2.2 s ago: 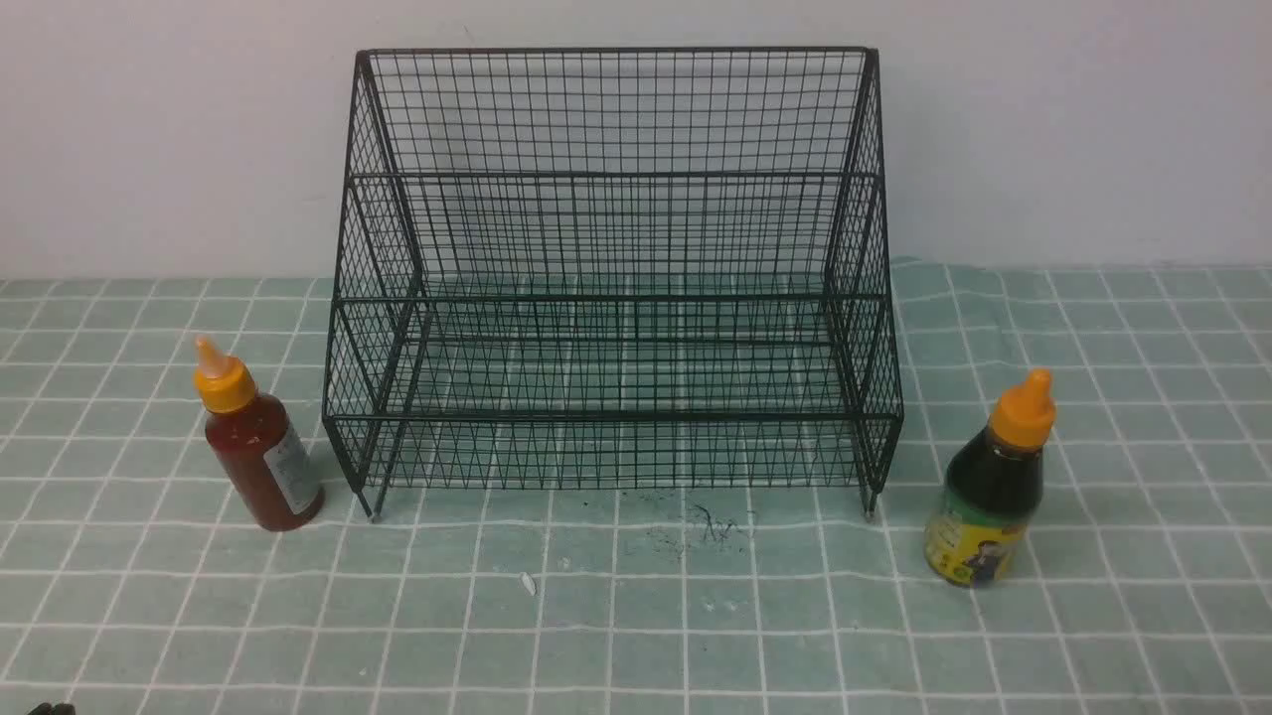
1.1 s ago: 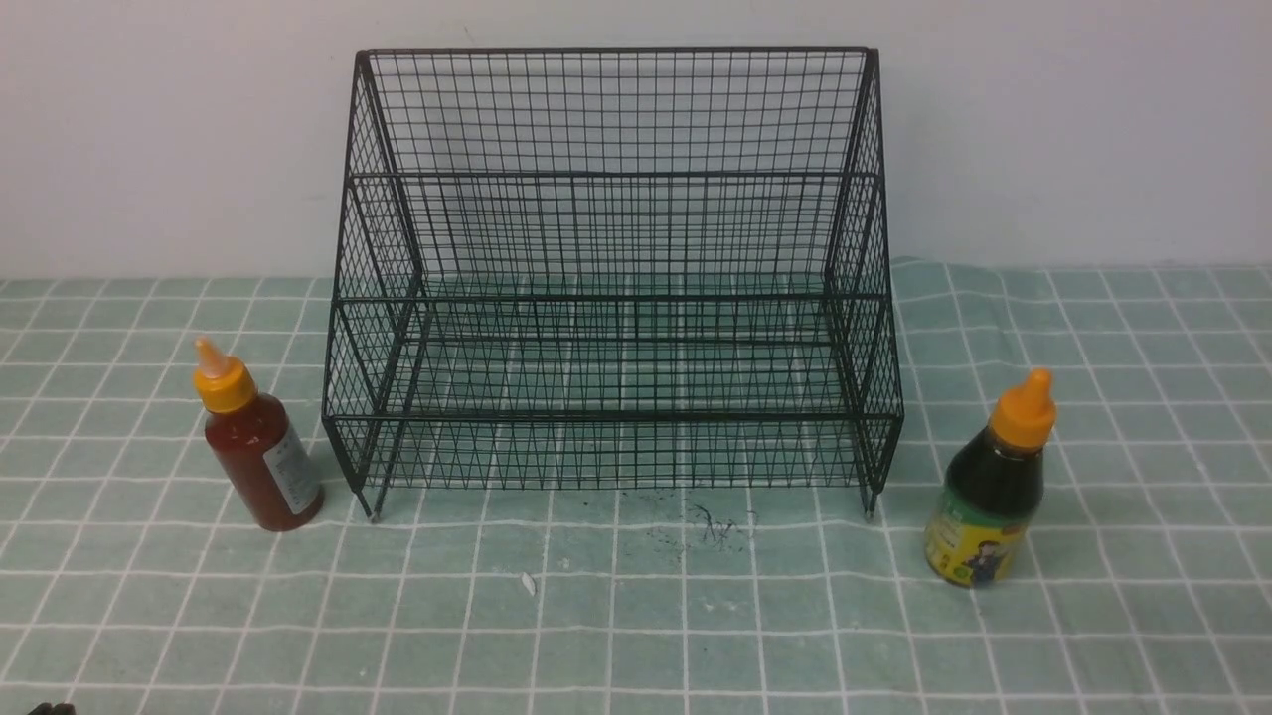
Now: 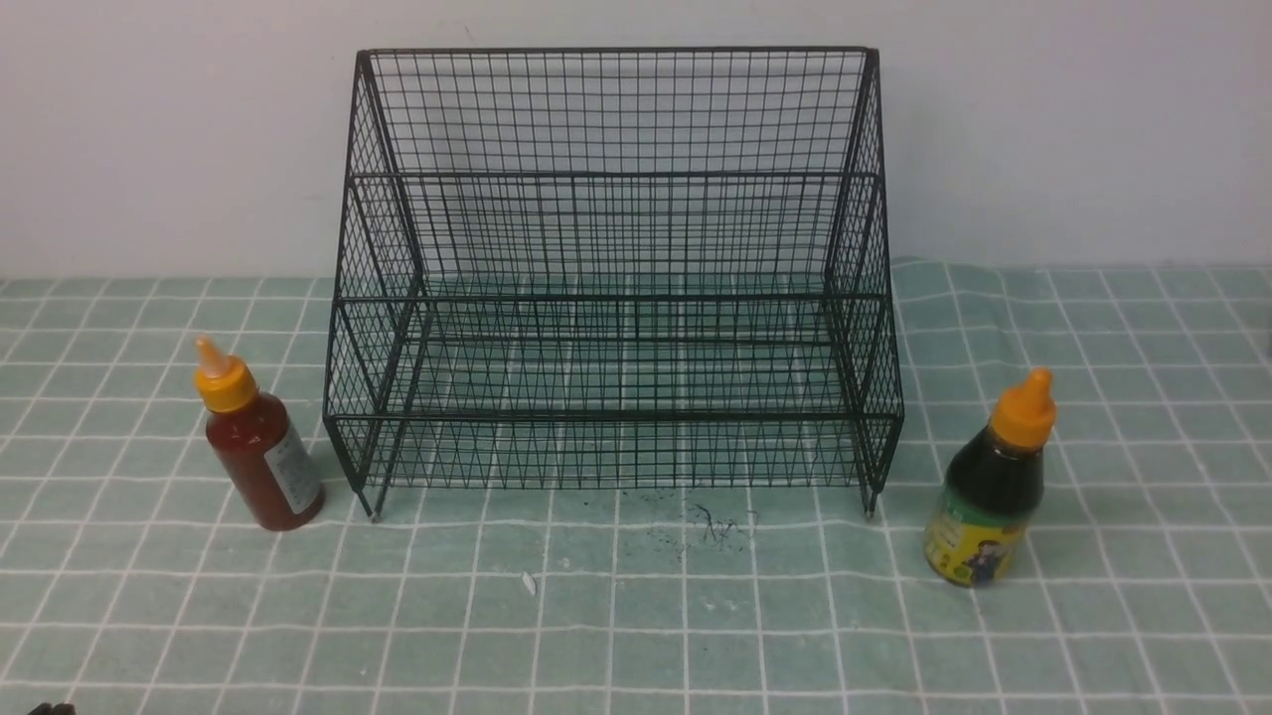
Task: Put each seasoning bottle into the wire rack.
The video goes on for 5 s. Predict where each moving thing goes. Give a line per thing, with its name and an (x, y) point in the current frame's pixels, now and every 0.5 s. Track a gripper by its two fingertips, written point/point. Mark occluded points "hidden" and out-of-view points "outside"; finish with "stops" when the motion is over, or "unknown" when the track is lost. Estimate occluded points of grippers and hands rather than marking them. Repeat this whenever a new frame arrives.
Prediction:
dark sauce bottle with yellow-green label: (990, 489) (990, 489) (989, 481) (974, 388) (909, 280) (844, 330) (837, 362) stops
robot's right gripper: outside (984, 351)/(1062, 346) (983, 457)/(1055, 438) (1003, 338)/(1057, 326) (924, 176)/(976, 163) (848, 262)/(893, 252) (832, 314)/(886, 302) (951, 61)/(1027, 49) outside outside outside

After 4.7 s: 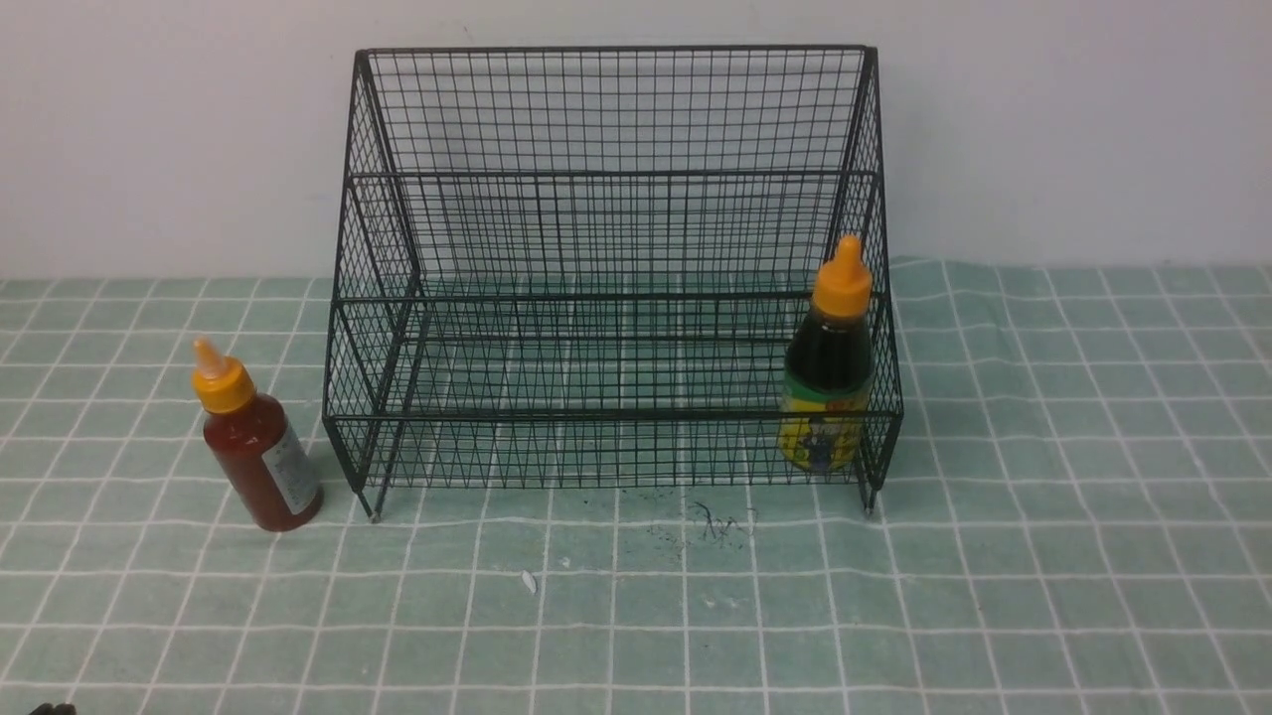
red sauce bottle with orange cap: (258, 445) (258, 445) (258, 445) (258, 445) (258, 445) (258, 445) (258, 445) (253, 428) (228, 344) (202, 259) (323, 245)
robot's left gripper: outside outside outside outside outside outside (76, 343)/(76, 343) (141, 321)/(233, 331) (187, 374)/(249, 384) (139, 230)/(194, 237) (311, 127)/(364, 141)

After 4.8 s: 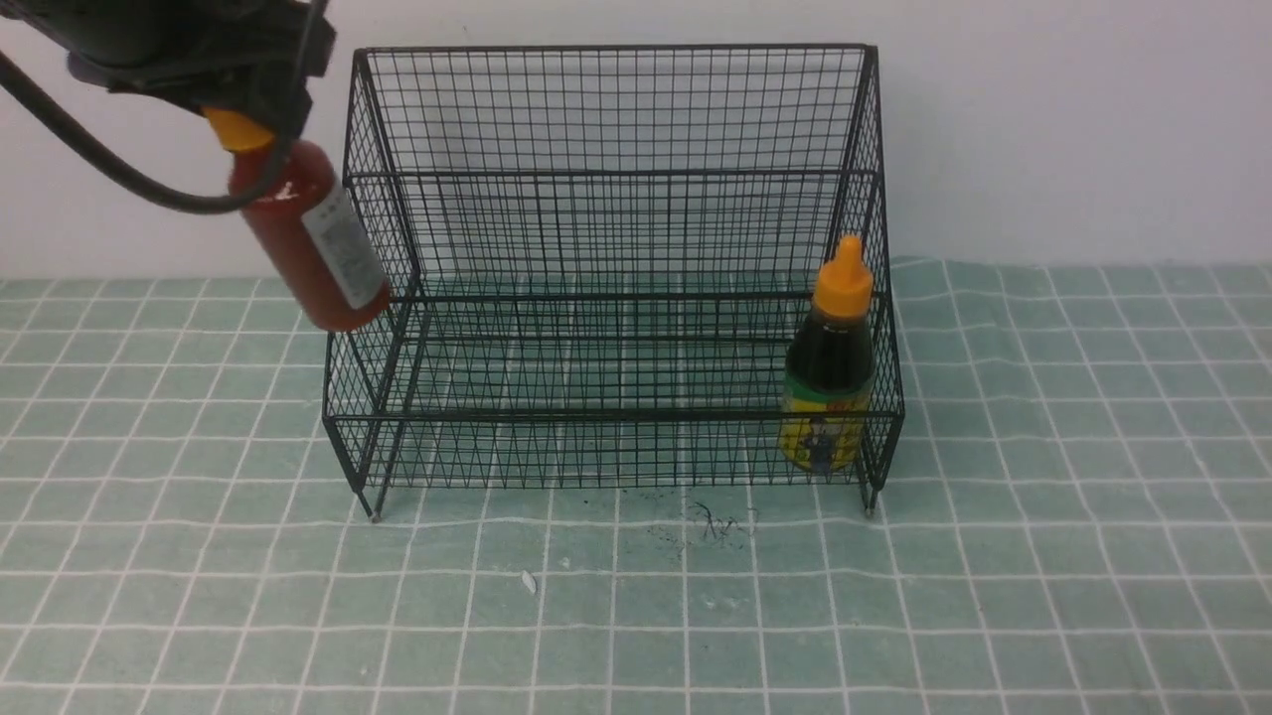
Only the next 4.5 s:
red sauce bottle with orange cap: (302, 219) (365, 297) (427, 375) (438, 385) stops
robot's left gripper: (235, 104)/(292, 116) (367, 200)/(414, 214) (393, 263)/(454, 283) outside outside outside outside outside stops

